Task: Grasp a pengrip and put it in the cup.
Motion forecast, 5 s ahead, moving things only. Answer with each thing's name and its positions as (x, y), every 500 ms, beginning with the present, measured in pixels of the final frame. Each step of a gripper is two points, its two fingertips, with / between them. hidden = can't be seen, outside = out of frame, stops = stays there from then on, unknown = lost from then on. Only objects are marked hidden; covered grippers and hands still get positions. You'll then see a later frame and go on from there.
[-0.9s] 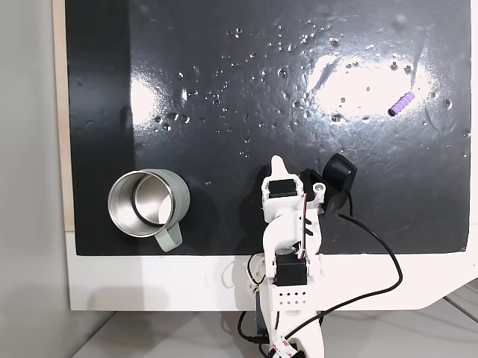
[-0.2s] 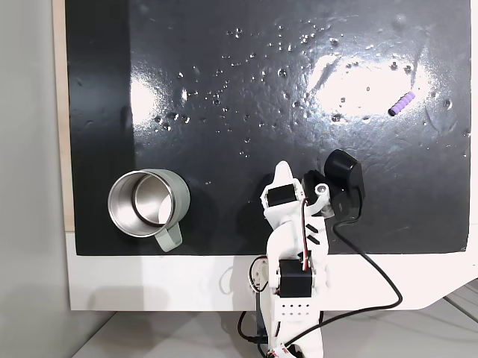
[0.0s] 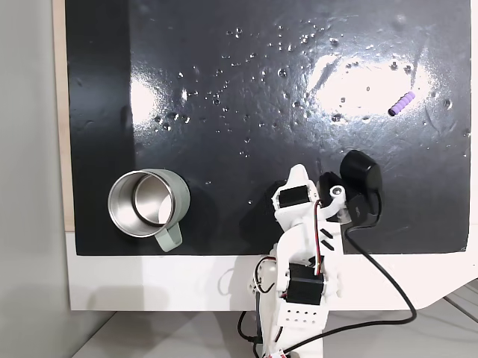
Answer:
gripper: (308, 166)/(308, 166) (370, 142)/(370, 141) (404, 129)/(402, 126) (412, 126)/(402, 108) (430, 118)/(420, 98) (424, 118)/(414, 99) (416, 117)/(409, 105) (408, 109)/(408, 108) (314, 130)/(313, 129) (190, 184)/(189, 184) (162, 192)/(161, 192)

